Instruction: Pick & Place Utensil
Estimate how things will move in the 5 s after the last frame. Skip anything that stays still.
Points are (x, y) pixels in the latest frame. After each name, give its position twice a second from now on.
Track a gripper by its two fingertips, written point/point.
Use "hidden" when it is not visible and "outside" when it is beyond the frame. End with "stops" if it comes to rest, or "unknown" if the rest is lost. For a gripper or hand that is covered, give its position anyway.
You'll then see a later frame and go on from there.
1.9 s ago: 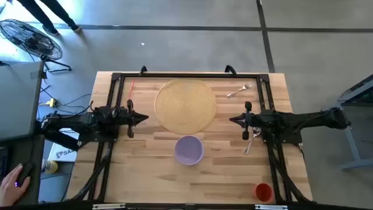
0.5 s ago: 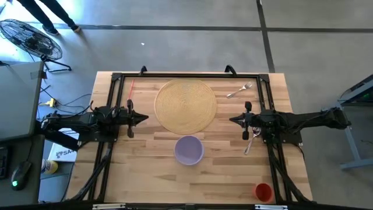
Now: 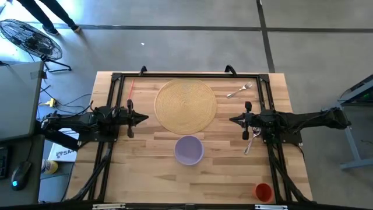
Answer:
robot's right gripper: (229, 119)/(229, 119) (229, 119)/(229, 119) (229, 118)/(229, 118) (233, 109)/(233, 109) (222, 128)/(222, 125) (203, 151)/(201, 140) (191, 173)/(186, 161) (192, 168)/(188, 157) (191, 166)/(189, 161) (192, 165)/(191, 164) (191, 158)/(191, 158)

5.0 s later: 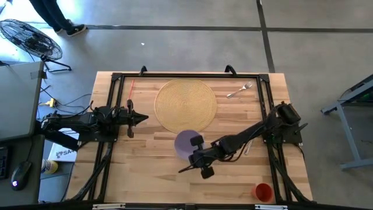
purple bowl: (189, 145) (189, 114) (188, 96) (186, 98) stops
robot's right gripper: (191, 158)/(191, 158) (183, 119)/(183, 119) (183, 109)/(183, 109) (181, 109)/(181, 108) (182, 110)/(182, 109) (182, 110)/(182, 108) (180, 112)/(181, 104) (211, 131)/(209, 122) (243, 144)/(240, 136) (257, 141)/(255, 136) (253, 142)/(252, 139)

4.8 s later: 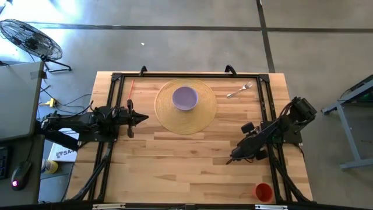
metal spoon: (252, 139) (249, 141) (246, 143) (239, 145) (228, 149) (216, 152) (195, 120) (181, 97) stops
robot's right gripper: (256, 140)/(255, 137) (253, 142)/(252, 140) (248, 145)/(245, 142) (246, 147)/(245, 146) (236, 150)/(235, 150) (211, 150)/(210, 150) (181, 118)/(181, 117) (176, 96)/(176, 95) stops

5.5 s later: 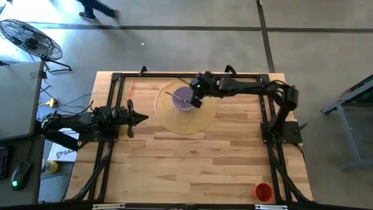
metal fork: hidden (240, 90) hidden hidden hidden hidden hidden hidden (230, 94) stops
robot's right gripper: (194, 89)/(196, 87) (218, 88)/(221, 87) (221, 94)/(224, 93) (230, 97)/(230, 96) (229, 94)/(229, 94) (228, 96)/(228, 96) (227, 98)/(227, 98) (226, 111)/(226, 111) (223, 110)/(223, 110) (226, 102)/(226, 102) (227, 105)/(228, 104)

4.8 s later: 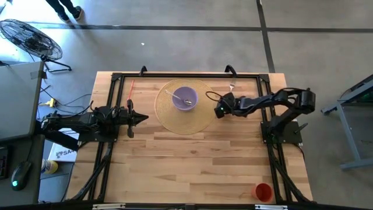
metal fork: (231, 94) (230, 94) (230, 93) (230, 92) (230, 93) (228, 103) (228, 110) (228, 110) (228, 110) (226, 111) (224, 113)
robot's right gripper: (227, 104)/(227, 104) (227, 110)/(227, 110) (227, 101)/(227, 101) (228, 102)/(228, 102) (228, 104)/(228, 104) (229, 124)/(229, 123) (228, 117)/(229, 116) (227, 111)/(230, 110) (226, 113)/(229, 112) (224, 115)/(226, 114) (224, 116)/(225, 115)

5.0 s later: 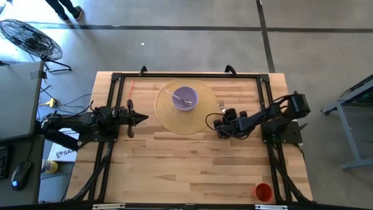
metal fork: (224, 113) (206, 111) (196, 103) (194, 102) stops
robot's right gripper: (224, 116)/(225, 115) (206, 112)/(206, 111) (193, 103)/(193, 102) (192, 103)/(193, 103) (191, 103)/(192, 102) (186, 104)/(190, 99) (184, 148)/(186, 138) (212, 196)/(212, 185) (251, 200)/(254, 191) (257, 199)/(262, 191) (254, 201)/(259, 194)

